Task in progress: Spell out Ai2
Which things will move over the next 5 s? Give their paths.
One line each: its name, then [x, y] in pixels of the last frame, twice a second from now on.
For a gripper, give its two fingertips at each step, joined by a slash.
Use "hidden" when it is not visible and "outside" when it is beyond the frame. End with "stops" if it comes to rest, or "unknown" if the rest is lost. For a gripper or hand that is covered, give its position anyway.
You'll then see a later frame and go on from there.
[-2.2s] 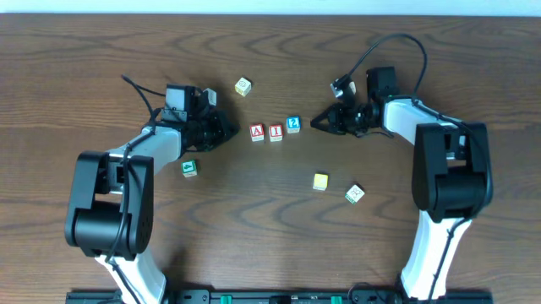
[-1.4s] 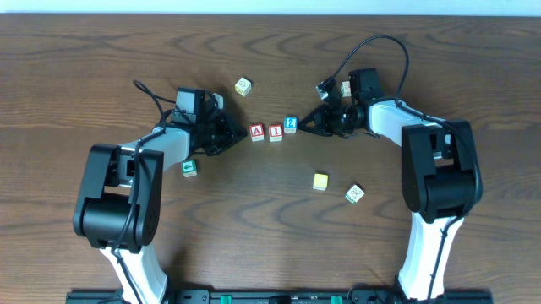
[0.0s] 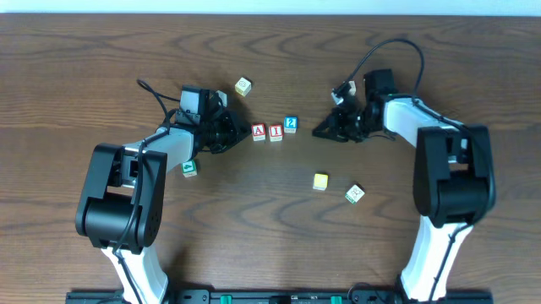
robot's right gripper: [315, 133]/[315, 133] [295, 139]/[295, 139] [283, 152]/[283, 152] [279, 156]/[279, 156] [275, 157]/[275, 157] [278, 149]/[278, 149] [278, 148]/[278, 148] [277, 147]/[277, 147] [276, 142]/[276, 142] [272, 141]/[272, 141] [272, 138]/[272, 138]

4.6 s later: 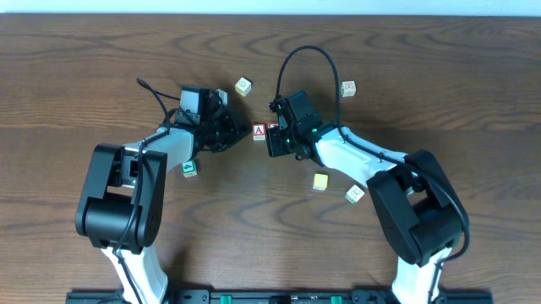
robot's left gripper: [250, 129]/[251, 128] [250, 129]/[251, 128] [250, 129]/[251, 128] [237, 124]/[238, 123] [236, 124]/[237, 123] [236, 124]/[237, 123] [236, 124]/[237, 123] [236, 124]/[237, 123] [236, 123]/[237, 123] [241, 120]/[241, 120] [243, 119]/[244, 119]
robot's right gripper: [272, 141]/[272, 141] [272, 138]/[272, 138] [272, 136]/[272, 136] [264, 147]/[264, 147] [260, 145]/[260, 145] [258, 144]/[258, 144] [259, 141]/[259, 141] [257, 136]/[257, 136] [255, 139]/[255, 139] [291, 109]/[291, 109] [305, 121]/[305, 121]

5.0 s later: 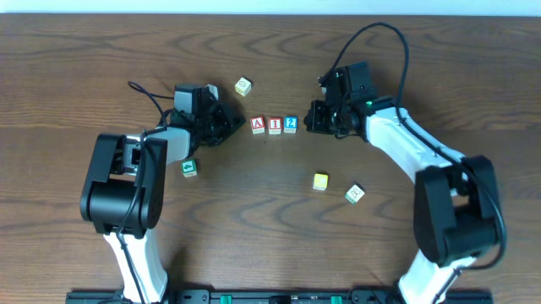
robot's left gripper: [243, 119]/[244, 119] [246, 120]/[246, 119] [248, 122]/[248, 122] [248, 122]/[248, 122] [248, 123]/[248, 123] [249, 121]/[249, 121] [255, 124]/[255, 123] [254, 124]/[255, 123] [238, 117]/[238, 117] [216, 119]/[217, 119] [197, 189]/[214, 195]
robot's right gripper: [305, 121]/[305, 121] [312, 124]/[312, 124] [307, 126]/[307, 126] [304, 126]/[304, 126] [298, 126]/[298, 126] [297, 124]/[297, 124] [297, 124]/[297, 124] [294, 125]/[294, 125] [308, 130]/[308, 130] [349, 122]/[349, 122] [329, 204]/[352, 200]

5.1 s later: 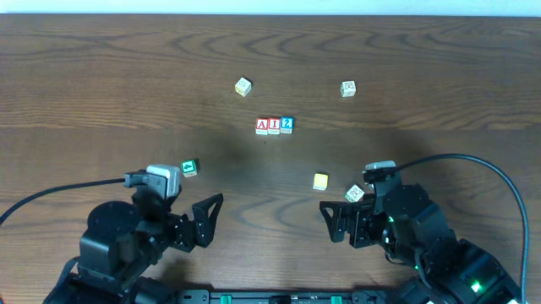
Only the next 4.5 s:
robot's left gripper: [184, 186]/[220, 198] [179, 188]/[220, 199] [147, 203]/[191, 213] [164, 201]/[203, 217] stops
robot's right gripper: [321, 205]/[361, 199] [320, 203]/[361, 200] [320, 203]/[361, 200] [320, 204]/[361, 201] [320, 204]/[361, 201] [320, 204]/[361, 201] [357, 183]/[405, 180] [377, 195]/[422, 195] [366, 203]/[409, 200] [364, 204]/[407, 200]

